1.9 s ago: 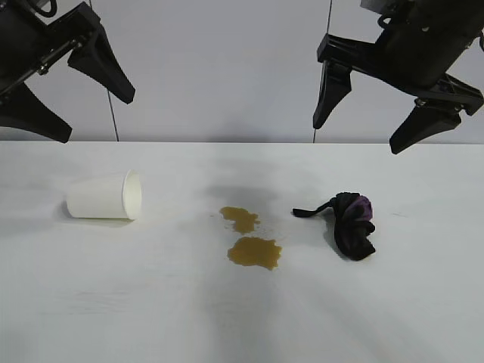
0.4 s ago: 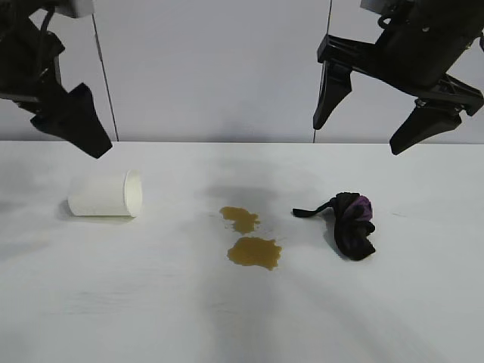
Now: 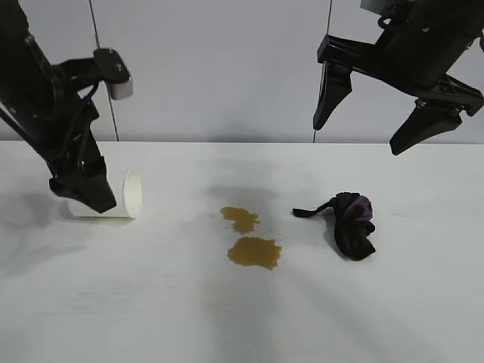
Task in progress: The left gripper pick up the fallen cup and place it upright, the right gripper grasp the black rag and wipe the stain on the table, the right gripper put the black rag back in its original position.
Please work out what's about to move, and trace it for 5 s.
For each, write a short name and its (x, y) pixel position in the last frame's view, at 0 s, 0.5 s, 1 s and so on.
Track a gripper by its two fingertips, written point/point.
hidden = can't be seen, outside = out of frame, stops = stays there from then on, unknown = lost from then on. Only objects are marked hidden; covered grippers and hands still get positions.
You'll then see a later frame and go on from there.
white paper cup: (105, 194) (109, 190) (107, 196) (107, 197) (112, 190) (125, 200) (137, 210) (150, 220) (146, 229) (142, 239) (138, 248)
robot's left gripper: (108, 201)/(114, 235) (117, 186)/(125, 221) (122, 194)/(129, 227) (123, 206)/(128, 230) (133, 177)/(140, 198) (165, 134)/(170, 149) (172, 186)/(173, 209) (177, 229)/(178, 250) (180, 246)/(183, 268) (180, 210)/(185, 240) (122, 154)/(153, 136)

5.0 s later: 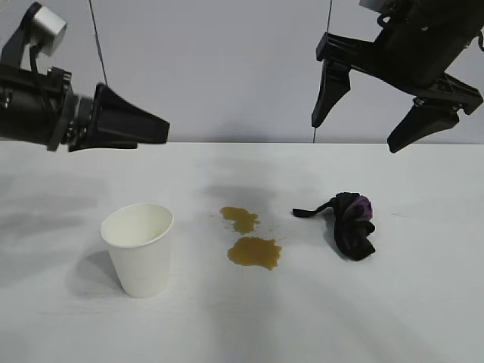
black and purple rag: (350, 224) (350, 224) (350, 224) (351, 224) (338, 211) (303, 183) (241, 223) (251, 216) (269, 222) (253, 245) (232, 233)
robot's left gripper: (115, 154)/(148, 135) (119, 151)/(162, 125) stops
robot's right gripper: (329, 129)/(376, 144) (333, 141)/(379, 151) (335, 208)/(374, 213) (356, 223)/(371, 224) (356, 222)/(359, 223) (285, 162)/(288, 163) (236, 230)/(239, 230) (277, 215)/(280, 215) (286, 218)/(288, 219) (248, 251)/(250, 250) (219, 223)/(221, 223)

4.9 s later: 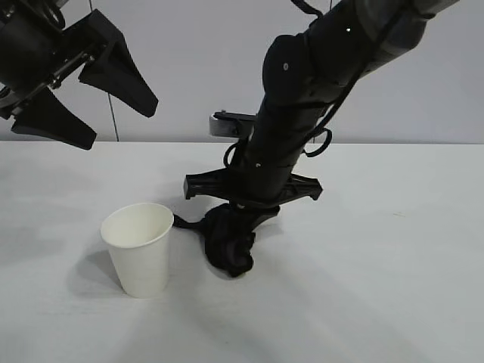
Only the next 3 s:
black and purple rag: (226, 237) (261, 209) (306, 214) (360, 245) (375, 248) stops
robot's right gripper: (220, 227)/(223, 227) (278, 207)/(281, 207) (332, 204)/(335, 204) (392, 231)/(395, 231) (366, 190)/(416, 199) (367, 160)/(416, 178) (362, 155)/(410, 175)

